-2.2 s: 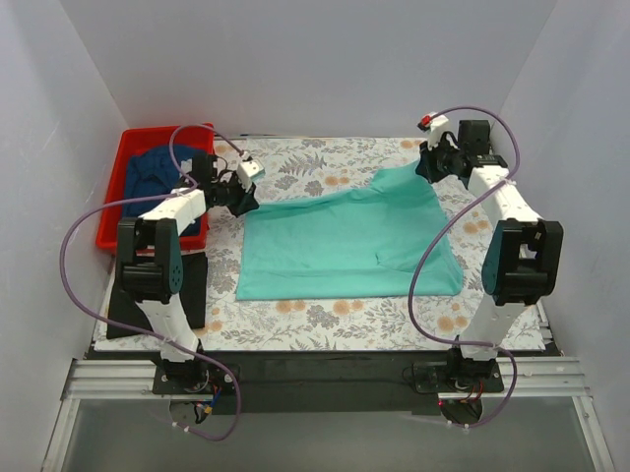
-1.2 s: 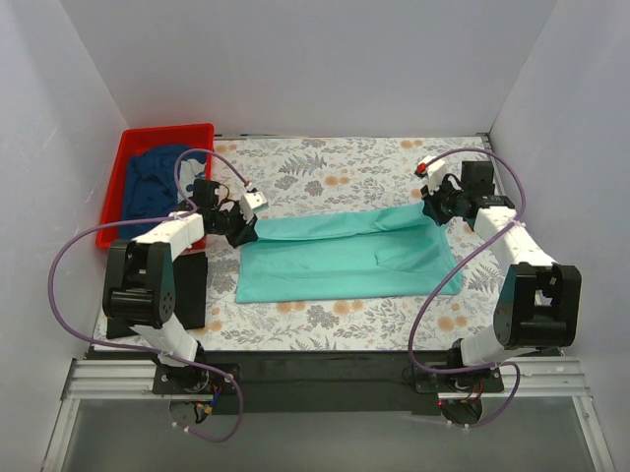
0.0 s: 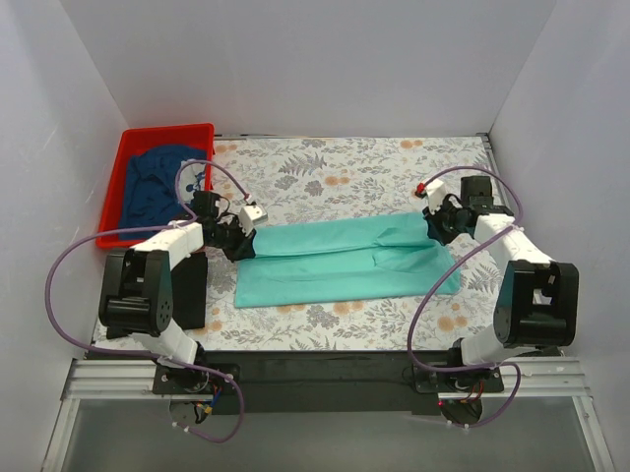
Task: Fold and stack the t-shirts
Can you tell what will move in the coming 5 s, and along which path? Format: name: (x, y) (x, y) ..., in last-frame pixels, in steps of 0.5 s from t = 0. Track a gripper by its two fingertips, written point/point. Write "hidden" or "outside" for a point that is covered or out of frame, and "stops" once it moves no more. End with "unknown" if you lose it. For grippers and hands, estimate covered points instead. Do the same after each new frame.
robot's left gripper: (255, 254)/(255, 256) (254, 252)/(254, 253) (250, 252)/(251, 253) (251, 249)/(254, 255) (268, 235)/(272, 243) (282, 234)/(286, 242) stops
robot's right gripper: (429, 235)/(429, 235) (431, 221)/(431, 221) (429, 237)/(429, 237) (427, 254)/(427, 253) (427, 245)/(431, 237) (410, 239)/(420, 234) (409, 243)/(417, 239) (415, 253)/(415, 253) (413, 276)/(413, 275) (407, 235)/(408, 234) (396, 243)/(397, 242)

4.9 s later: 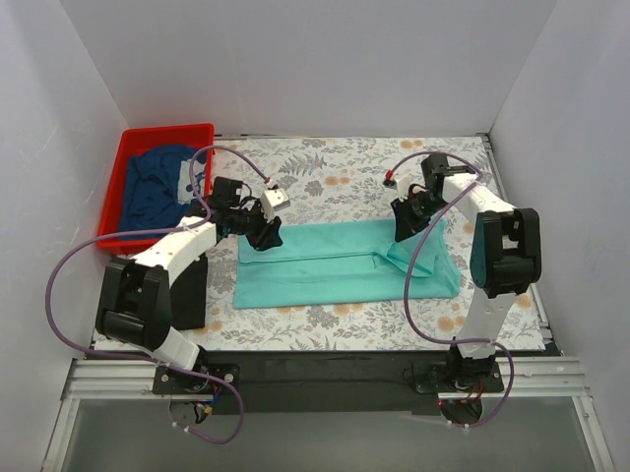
teal t-shirt: (346, 264) (346, 264) (346, 264) (346, 259) (341, 240) (338, 224) (346, 234) (350, 246) (353, 258) (349, 249) (343, 232)
robot's left gripper: (279, 235)/(283, 243) (278, 234)/(283, 242) (276, 235)/(282, 242) (274, 236)/(281, 243) (265, 233)/(272, 238) (281, 238)/(286, 243) (294, 265)/(296, 270) (326, 296)/(329, 302) (321, 240)/(325, 242) (312, 223)/(316, 224) (306, 208)/(312, 208)
robot's right gripper: (397, 240)/(398, 239) (394, 274)/(394, 273) (401, 260)/(402, 259) (414, 266)/(416, 264) (394, 183)/(395, 182) (393, 130)/(398, 126) (417, 166)/(421, 162) (416, 197)/(418, 195) (385, 232)/(385, 232) (372, 216)/(372, 216) (366, 194)/(376, 187)

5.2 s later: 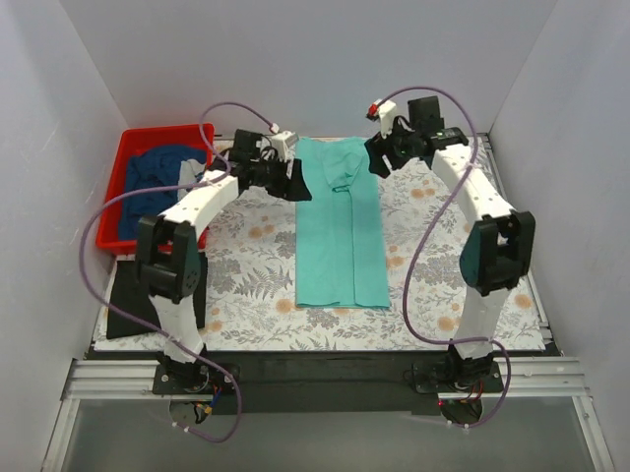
teal t-shirt: (341, 224) (341, 224) (341, 224) (341, 224) (339, 227) (337, 231) (335, 223) (335, 214) (334, 206) stops
robot's left gripper: (299, 193)/(312, 198) (282, 235)/(295, 259) (298, 294)/(299, 316) (301, 297)/(300, 314) (310, 301)/(310, 303) (311, 317)/(310, 319) (311, 257)/(311, 260) (309, 213)/(309, 215) (306, 206)/(307, 208) (298, 186)/(304, 198) (294, 196)/(304, 205)
robot's right gripper: (369, 170)/(385, 155) (381, 258)/(389, 230) (382, 309)/(381, 295) (380, 310)/(378, 299) (372, 301)/(372, 301) (375, 316)/(375, 316) (366, 259)/(366, 259) (361, 220)/(361, 220) (361, 211)/(361, 211) (363, 206)/(363, 187) (364, 198)/(366, 192)

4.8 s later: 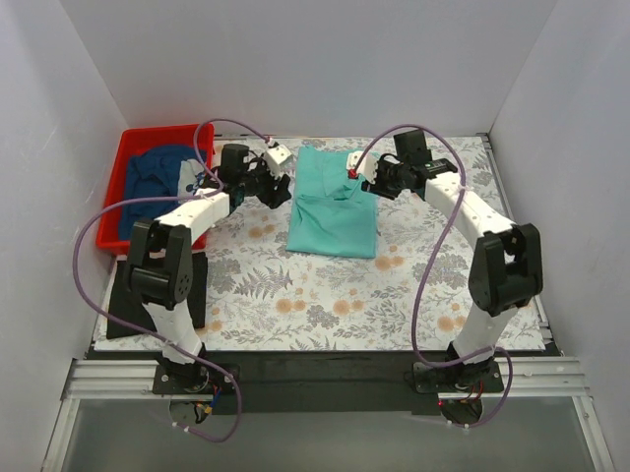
teal t-shirt: (334, 203) (334, 203) (338, 202) (339, 202) (334, 204) (333, 205) (333, 205) (333, 205) (331, 198) (330, 190) (329, 221)
robot's left gripper: (282, 184)/(293, 197) (312, 238)/(321, 238) (300, 258)/(307, 253) (313, 249)/(319, 245) (312, 248)/(319, 244) (299, 231)/(307, 233) (293, 249)/(296, 263) (302, 249)/(302, 263) (303, 253)/(303, 256) (304, 227)/(304, 229) (299, 247)/(299, 249)
robot's right gripper: (372, 191)/(374, 180) (348, 234)/(351, 231) (356, 248)/(359, 247) (352, 237)/(354, 237) (360, 248)/(362, 248) (375, 233)/(378, 230) (368, 253)/(371, 240) (368, 258)/(369, 244) (369, 251)/(369, 251) (369, 215)/(369, 215) (376, 240)/(376, 240)

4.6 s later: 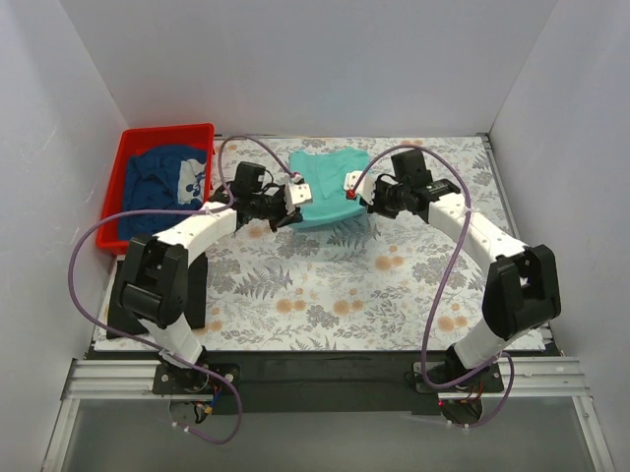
teal t-shirt: (330, 189) (329, 226) (328, 283) (325, 283) (322, 311) (322, 311) (322, 311) (322, 310) (320, 303) stops
robot's left gripper: (303, 219)/(303, 221) (298, 255)/(298, 257) (293, 253)/(294, 255) (291, 251)/(292, 252) (290, 263)/(292, 273) (317, 266)/(318, 279) (327, 275)/(328, 284) (328, 274)/(328, 276) (327, 263)/(327, 266) (299, 245)/(304, 259) (283, 259)/(294, 274)
robot's right gripper: (369, 207)/(369, 207) (375, 249)/(375, 249) (365, 257)/(365, 257) (356, 255)/(356, 255) (359, 289)/(361, 273) (337, 255)/(337, 255) (332, 264)/(332, 264) (326, 281)/(326, 281) (327, 282)/(327, 282) (336, 248)/(342, 240) (362, 269)/(369, 257)

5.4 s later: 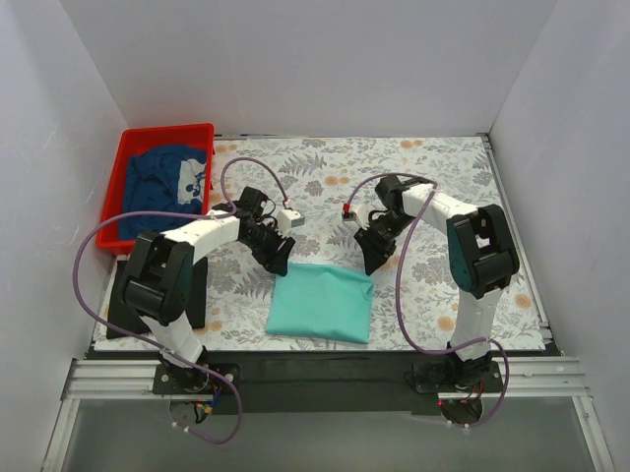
teal t-shirt: (320, 303) (320, 303) (320, 302) (321, 291) (321, 291) (324, 283) (325, 254) stops
robot's left gripper: (278, 265)/(286, 273) (278, 267)/(285, 274) (278, 267)/(284, 273) (275, 258)/(280, 262) (282, 260)/(293, 270) (292, 290)/(303, 289) (298, 249)/(311, 248) (319, 281)/(329, 269) (322, 283)/(331, 267) (302, 280)/(313, 264) (291, 280)/(304, 265)
robot's right gripper: (367, 274)/(369, 269) (365, 270)/(370, 261) (368, 279)/(369, 277) (368, 270)/(372, 262) (350, 281)/(356, 266) (347, 292)/(356, 285) (343, 246)/(354, 238) (329, 267)/(338, 277) (328, 272)/(337, 284) (338, 272)/(344, 282) (345, 274)/(353, 282)

